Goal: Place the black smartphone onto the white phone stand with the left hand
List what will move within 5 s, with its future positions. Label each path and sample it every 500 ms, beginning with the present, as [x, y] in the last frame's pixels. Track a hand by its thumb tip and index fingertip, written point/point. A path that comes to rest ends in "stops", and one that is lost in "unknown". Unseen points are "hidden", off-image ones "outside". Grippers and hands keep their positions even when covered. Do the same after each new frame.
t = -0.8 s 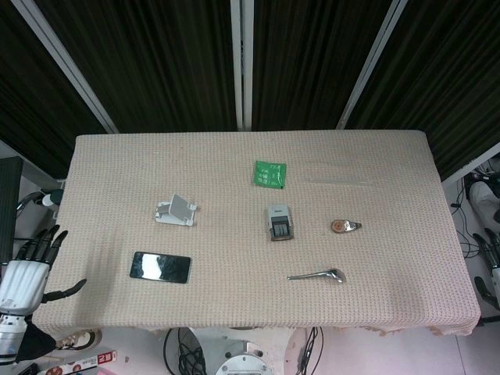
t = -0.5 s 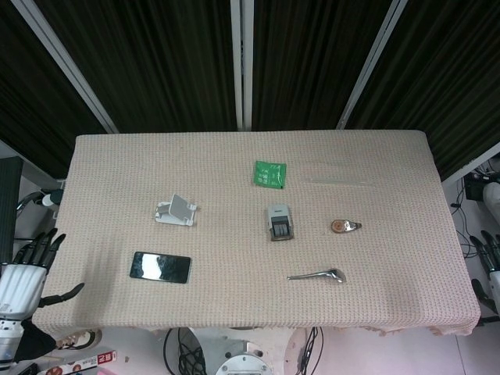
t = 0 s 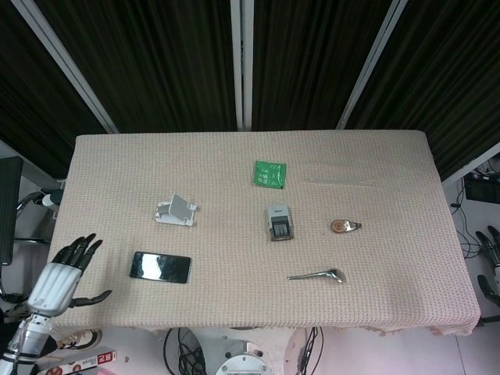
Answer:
black smartphone: [160, 267] [160, 267] [160, 267] [160, 267] [161, 269] [164, 268] [164, 264] [153, 256] [139, 226] [149, 211] [159, 199]
left robot hand: [111, 291]/[102, 241] [143, 290]/[143, 243] [162, 288]/[168, 246] [161, 285]/[166, 250] [150, 286]/[164, 251] [144, 284]/[166, 250] [144, 282]/[166, 248] [132, 275]/[155, 241] [120, 242]/[144, 209] [134, 223]/[156, 194] [155, 212]/[174, 189]

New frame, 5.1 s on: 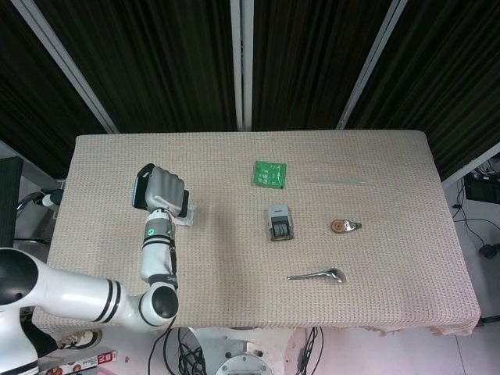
black smartphone: [160, 196] [165, 196] [169, 197] [175, 198] [173, 198] [174, 200] [173, 201] [174, 201] [180, 200] [176, 202] [176, 202]
left robot hand: [159, 210]/[177, 187] [165, 210]/[182, 188] [170, 211]/[186, 190] [176, 213]/[192, 193] [174, 213]/[191, 194] [173, 214]/[192, 195] [173, 215]/[192, 196] [173, 215]/[194, 196] [178, 217]/[203, 191] [175, 218]/[198, 192] [177, 220]/[197, 190]

